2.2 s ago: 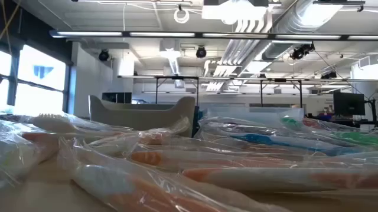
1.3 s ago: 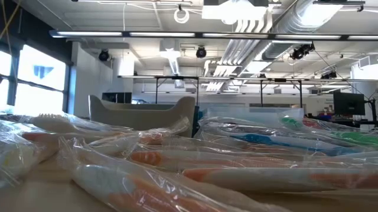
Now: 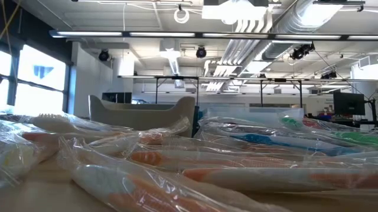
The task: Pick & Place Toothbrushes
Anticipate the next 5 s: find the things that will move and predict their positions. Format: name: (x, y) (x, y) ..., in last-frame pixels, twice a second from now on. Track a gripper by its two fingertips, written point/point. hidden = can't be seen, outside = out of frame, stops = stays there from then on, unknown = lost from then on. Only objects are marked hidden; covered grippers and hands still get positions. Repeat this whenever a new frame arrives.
robot's left gripper: outside outside outside outside outside outside outside outside outside outside (103, 4)/(103, 4)

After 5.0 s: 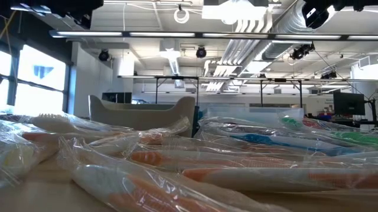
robot's left gripper: (103, 4)/(103, 4) (103, 15)/(103, 15) (103, 26)/(103, 26) (102, 28)/(102, 28) (102, 37)/(102, 37) (102, 50)/(102, 50) stops
robot's right gripper: outside outside (290, 7)/(289, 7) (288, 18)/(288, 18) (288, 20)/(288, 21) (283, 30)/(283, 30) (280, 39)/(280, 39) (278, 43)/(278, 43) (276, 44)/(276, 44) (282, 41)/(282, 41) (286, 41)/(286, 42)

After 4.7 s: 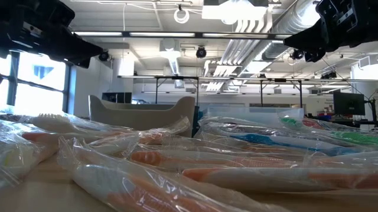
robot's right gripper: (285, 43)/(285, 43) (286, 45)/(286, 45) (285, 47)/(285, 48) (285, 48)/(285, 48) (284, 49)/(284, 49) (284, 49)/(284, 49) (284, 49)/(284, 49) (281, 53)/(281, 53) stops

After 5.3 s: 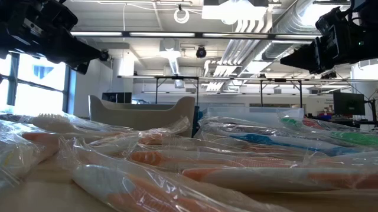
robot's left gripper: (101, 55)/(101, 55) (101, 53)/(101, 53) (109, 58)/(109, 58) (112, 64)/(112, 64) (112, 64)/(112, 64) (112, 63)/(112, 63) (112, 64)/(112, 64) (110, 69)/(110, 69) stops
robot's right gripper: (281, 61)/(281, 61) (281, 61)/(281, 61) (281, 61)/(281, 61) (280, 61)/(280, 62) (280, 62)/(280, 62) (280, 61)/(280, 61) (280, 61)/(280, 61) (277, 40)/(277, 40) (265, 38)/(265, 38) (260, 27)/(260, 27) (277, 25)/(277, 25)

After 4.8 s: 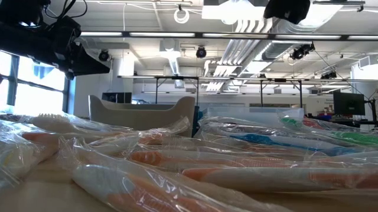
green wrapped toothbrush: (344, 134) (344, 134) (344, 134) (344, 134) (344, 134) (344, 134) (344, 135) (342, 124) (309, 71) (276, 38) (269, 37)
robot's right gripper: (268, 17)/(268, 18) (273, 47)/(272, 52) (283, 83)/(285, 89) (308, 115)/(312, 120) (302, 118)/(306, 122) (303, 130)/(307, 132) (305, 138)/(308, 139) (312, 136)/(312, 137) (266, 60)/(267, 61) (250, 10)/(250, 11) outside

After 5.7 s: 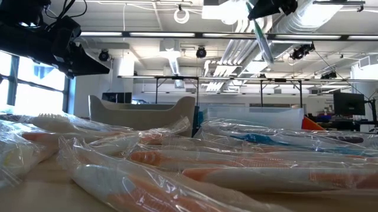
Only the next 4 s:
green wrapped toothbrush: (260, 35) (242, 64) (224, 94) (221, 106) (222, 112) (222, 112) hidden hidden hidden
robot's right gripper: (249, 19)/(249, 19) (225, 44)/(225, 44) (215, 88)/(215, 88) (217, 107)/(217, 107) (215, 108)/(215, 108) (214, 108)/(216, 107) (213, 79)/(215, 79) (235, 61)/(236, 63) (245, 37)/(245, 38)

